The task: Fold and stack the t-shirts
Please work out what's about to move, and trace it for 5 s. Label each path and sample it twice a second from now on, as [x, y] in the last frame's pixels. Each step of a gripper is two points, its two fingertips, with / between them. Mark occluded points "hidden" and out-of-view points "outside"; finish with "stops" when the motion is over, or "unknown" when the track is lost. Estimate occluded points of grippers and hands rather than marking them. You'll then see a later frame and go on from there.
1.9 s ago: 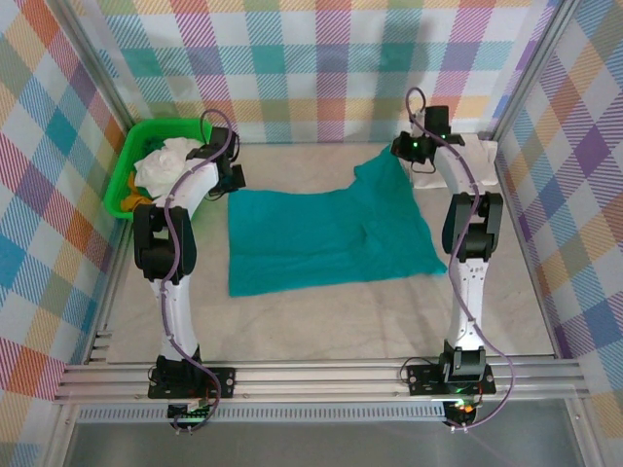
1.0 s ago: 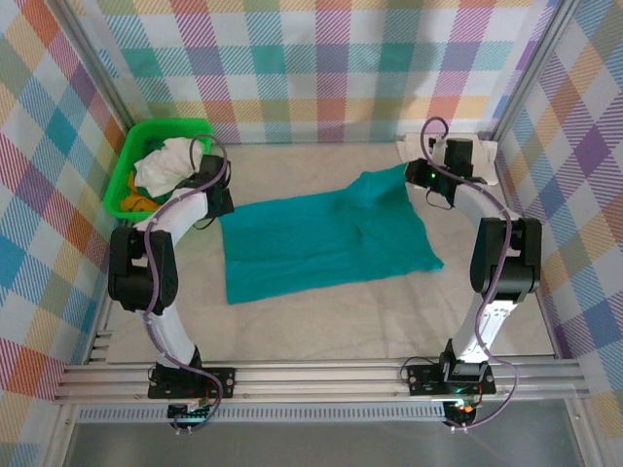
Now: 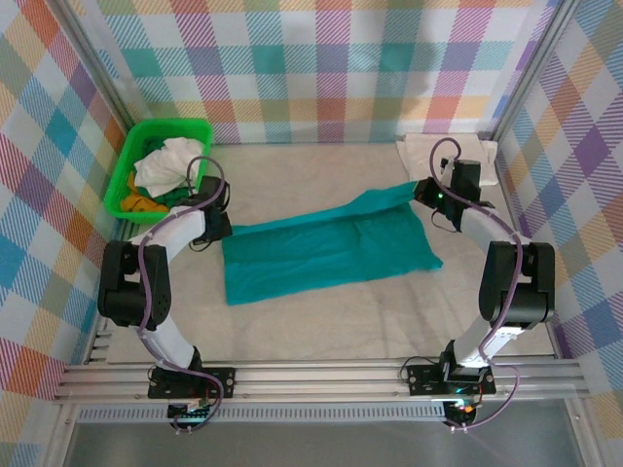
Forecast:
robot's left gripper: [212, 234]/[212, 234] [217, 248]/[217, 248] [210, 256]/[224, 253] [236, 238]/[249, 236] [240, 243]/[253, 241] [239, 247]/[252, 245] [239, 245]/[252, 244] [240, 249]/[252, 248] [239, 250]/[252, 249] [239, 250]/[251, 249] [242, 241]/[255, 240]
robot's right gripper: [418, 188]/[419, 188] [420, 204]/[420, 204] [422, 214]/[432, 221] [373, 187]/[386, 191] [370, 209]/[383, 211] [371, 211]/[374, 211] [383, 214]/[384, 214] [380, 228]/[386, 230] [382, 232]/[383, 232] [394, 270]/[394, 270] [376, 228]/[377, 228]

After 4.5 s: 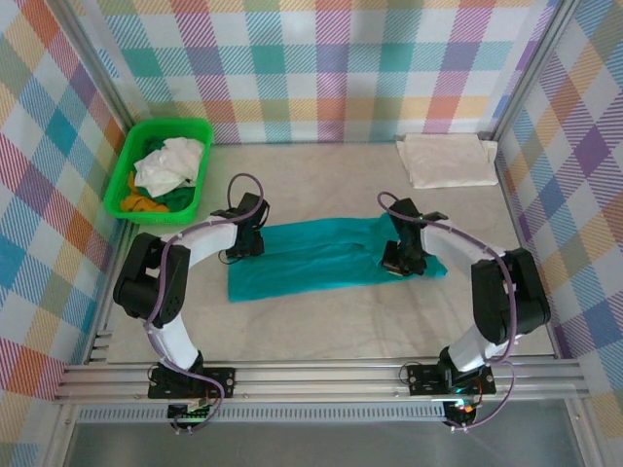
teal t-shirt: [335, 256] [328, 252] [322, 248] [315, 244] [313, 247] [311, 249] [313, 244] stops
robot's left gripper: [238, 250]/[251, 249] [242, 242]/[255, 240] [243, 249]/[253, 248] [251, 285]/[261, 281] [257, 275]/[269, 272] [267, 271]/[272, 269] [295, 276]/[297, 275] [285, 276]/[294, 273] [279, 277]/[285, 275] [274, 291]/[281, 288] [269, 287]/[276, 284]
robot's right gripper: [394, 270]/[394, 270] [377, 228]/[377, 228] [374, 251]/[374, 251] [351, 213]/[352, 213] [347, 195]/[348, 195] [349, 196]/[349, 196] [330, 174]/[330, 175] [325, 171]/[327, 173] [325, 183]/[326, 184] [324, 194]/[325, 195] [338, 205]/[342, 207]

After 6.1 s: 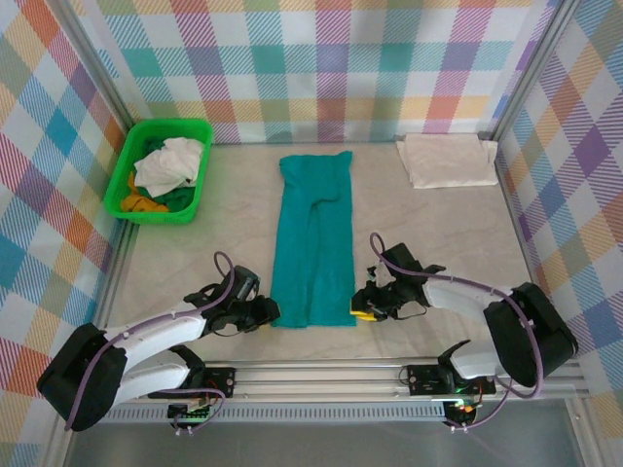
teal t-shirt: [315, 241] [315, 241] [315, 241] [315, 241] [314, 244] [315, 237] [315, 225] [314, 220] [315, 218] stops
robot's left gripper: [271, 318]/[278, 315] [274, 317]/[274, 317] [275, 315]/[275, 315] [274, 313]/[274, 313] [271, 312]/[271, 312] [278, 305]/[278, 305] [275, 250]/[275, 250] [276, 231]/[276, 231] [278, 221]/[278, 221] [272, 207]/[284, 204] [279, 225]/[284, 224]
robot's right gripper: [350, 311]/[356, 315] [349, 316]/[357, 320] [346, 319]/[353, 323] [348, 320]/[353, 322] [349, 316]/[349, 317] [344, 307]/[345, 307] [347, 244]/[347, 244] [348, 234]/[348, 234] [346, 221]/[346, 221] [344, 202]/[353, 206] [348, 222]/[348, 222]

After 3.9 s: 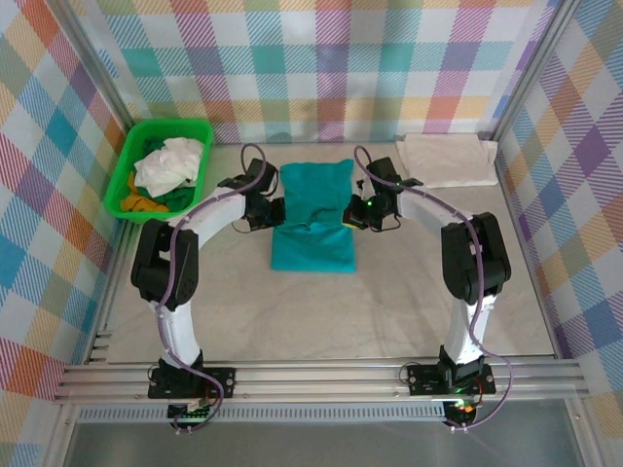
teal t-shirt: [314, 218] [315, 217] [316, 215] [317, 214] [316, 220] [315, 226] stops
robot's left gripper: [278, 222]/[278, 222] [276, 212]/[284, 211] [270, 217]/[277, 216] [287, 246]/[290, 246] [283, 256]/[286, 255] [274, 268]/[283, 265] [263, 280]/[276, 275] [268, 282]/[280, 277] [274, 277]/[275, 277] stops
robot's right gripper: [345, 222]/[345, 222] [346, 209]/[349, 210] [352, 212]/[353, 212] [343, 251]/[343, 251] [345, 259]/[346, 259] [351, 271]/[351, 272] [351, 271]/[357, 275] [350, 272]/[356, 275] [353, 279]/[359, 283] [349, 275]/[357, 281] [345, 275]/[352, 280]

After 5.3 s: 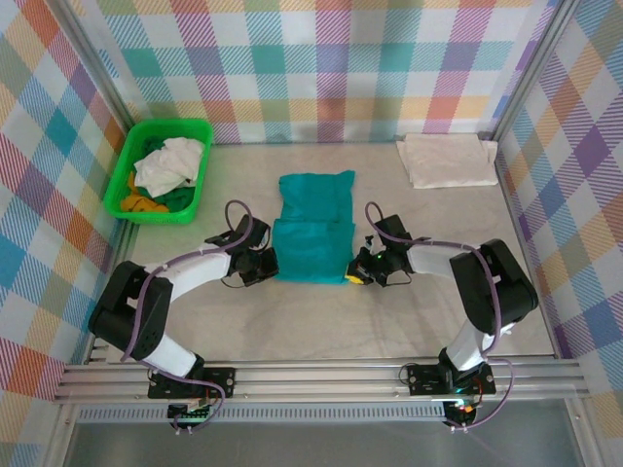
teal t-shirt: [314, 230] [320, 229] [325, 228] [330, 224] [332, 217] [333, 213] [331, 212] [328, 213] [324, 216] stops
robot's left gripper: [274, 273]/[274, 273] [284, 301]/[284, 301] [287, 252]/[287, 252] [286, 222]/[287, 222] [293, 190]/[293, 190] [282, 165]/[296, 163] [301, 232]/[304, 231] [297, 232]/[300, 231] [286, 213]/[294, 211] [290, 226]/[296, 225] [290, 225]/[296, 223]
robot's right gripper: [347, 276]/[347, 276] [358, 301]/[358, 302] [364, 250]/[364, 250] [368, 224]/[368, 224] [368, 190]/[368, 190] [355, 156]/[360, 161] [348, 225]/[349, 225] [350, 213]/[358, 219] [358, 199]/[369, 208] [347, 210]/[358, 219] [325, 216]/[334, 223]

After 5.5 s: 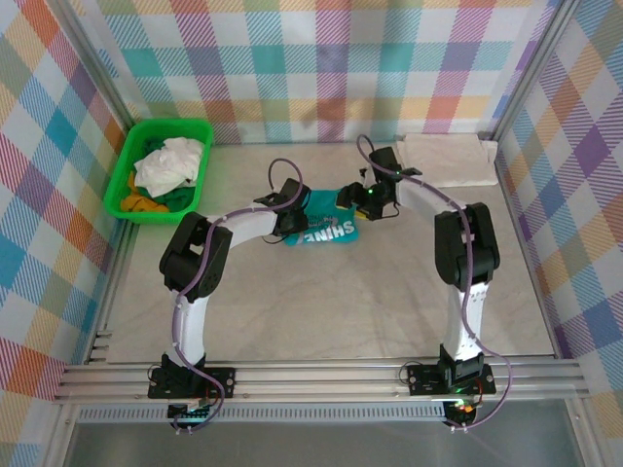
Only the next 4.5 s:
teal t-shirt: [321, 216] [320, 216] [319, 216] [335, 204] [351, 191] [371, 175] [397, 154] [415, 152] [431, 157] [437, 158]
robot's left gripper: [289, 225]/[295, 223] [290, 225]/[295, 223] [289, 225]/[295, 223] [279, 223]/[290, 221] [249, 185]/[277, 177] [256, 205]/[285, 201] [271, 216]/[299, 217] [269, 218]/[297, 218] stops
robot's right gripper: [340, 206]/[355, 213] [342, 214]/[357, 222] [326, 214]/[332, 218] [336, 213]/[337, 214] [364, 198]/[365, 198] [387, 158]/[389, 158] [409, 140]/[410, 140] [430, 136]/[432, 136] [451, 146]/[453, 145] [455, 150]/[479, 141]

